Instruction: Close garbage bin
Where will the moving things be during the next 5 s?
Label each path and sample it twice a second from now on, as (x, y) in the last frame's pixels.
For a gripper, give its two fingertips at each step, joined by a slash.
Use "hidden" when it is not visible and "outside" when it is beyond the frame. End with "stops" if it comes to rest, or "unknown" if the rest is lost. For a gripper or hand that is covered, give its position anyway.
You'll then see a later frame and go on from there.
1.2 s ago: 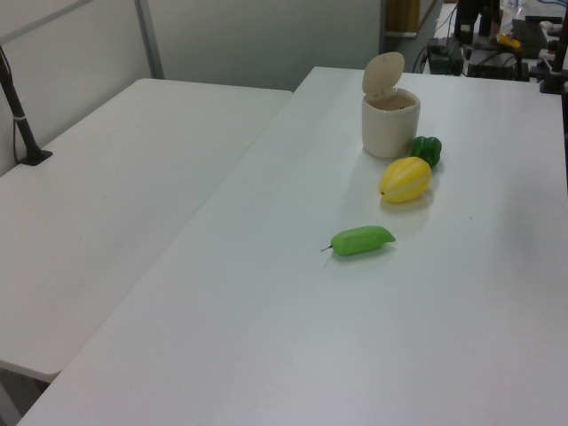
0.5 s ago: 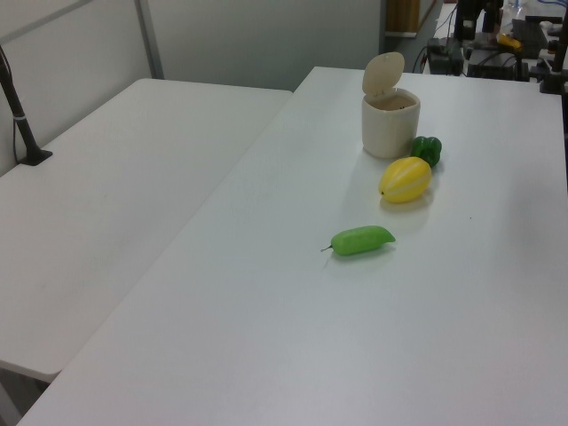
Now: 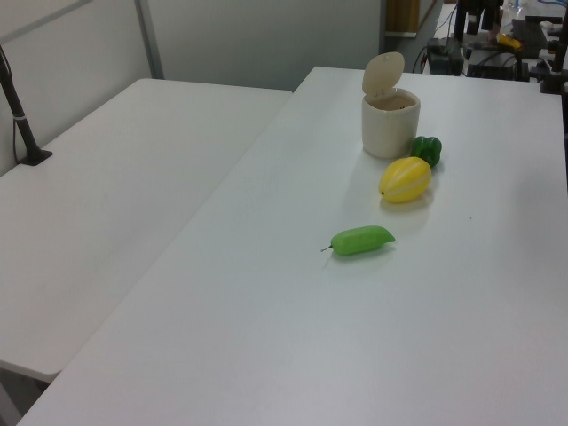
cream garbage bin lid: (383, 75) (383, 75) (383, 75) (383, 75) (383, 75) (383, 75) (386, 79) (390, 93) (391, 99) stops
gripper: (487, 27)/(474, 32) (460, 17)/(458, 17) (427, 23)/(427, 23) (408, 29)/(408, 29) (401, 41)/(401, 41) (394, 55)/(394, 55) (393, 62)/(393, 62) (390, 92)/(390, 92) (386, 106)/(385, 106) (386, 107)/(386, 107) (389, 102)/(389, 102)

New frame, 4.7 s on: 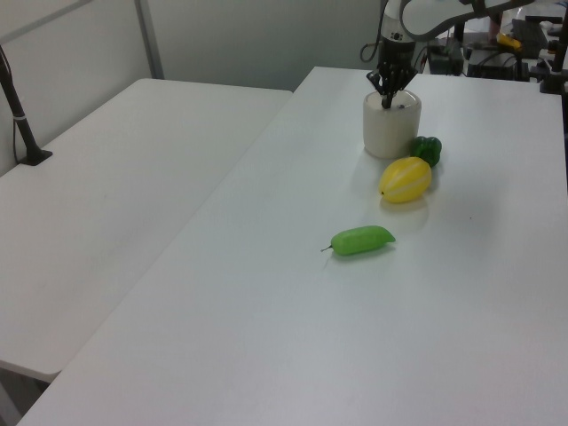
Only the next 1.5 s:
gripper: (386, 107)/(386, 107) (396, 94)/(396, 94) (428, 75)/(418, 80) (462, 55)/(444, 68)

